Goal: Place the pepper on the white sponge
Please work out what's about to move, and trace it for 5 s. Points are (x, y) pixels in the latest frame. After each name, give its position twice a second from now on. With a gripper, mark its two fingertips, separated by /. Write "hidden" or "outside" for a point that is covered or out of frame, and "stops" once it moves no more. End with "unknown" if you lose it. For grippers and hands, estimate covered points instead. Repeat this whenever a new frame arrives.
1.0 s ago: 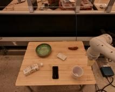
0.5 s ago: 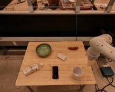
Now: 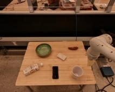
robot's right gripper: (88, 65)/(86, 55) (88, 65)/(86, 55) (88, 65)/(86, 55) (87, 63)/(85, 53) (81, 51)/(80, 41) (76, 49)/(75, 40) (76, 48)/(75, 40) (76, 48)/(74, 40) (76, 49)/(75, 41) (76, 50)/(74, 43) (76, 50)/(74, 43)

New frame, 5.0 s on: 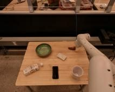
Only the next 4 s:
dark red pepper: (73, 48) (73, 48) (70, 48) (65, 50) (63, 53) (62, 56) (62, 56) (61, 56) (60, 59)
robot's right gripper: (76, 50)/(74, 43) (75, 48)/(74, 45) (73, 48)/(73, 45) (68, 50)/(67, 47) (66, 53)/(64, 50) (66, 55)/(64, 52) (65, 56)/(62, 52) (65, 57)/(61, 51) (66, 58)/(61, 50)

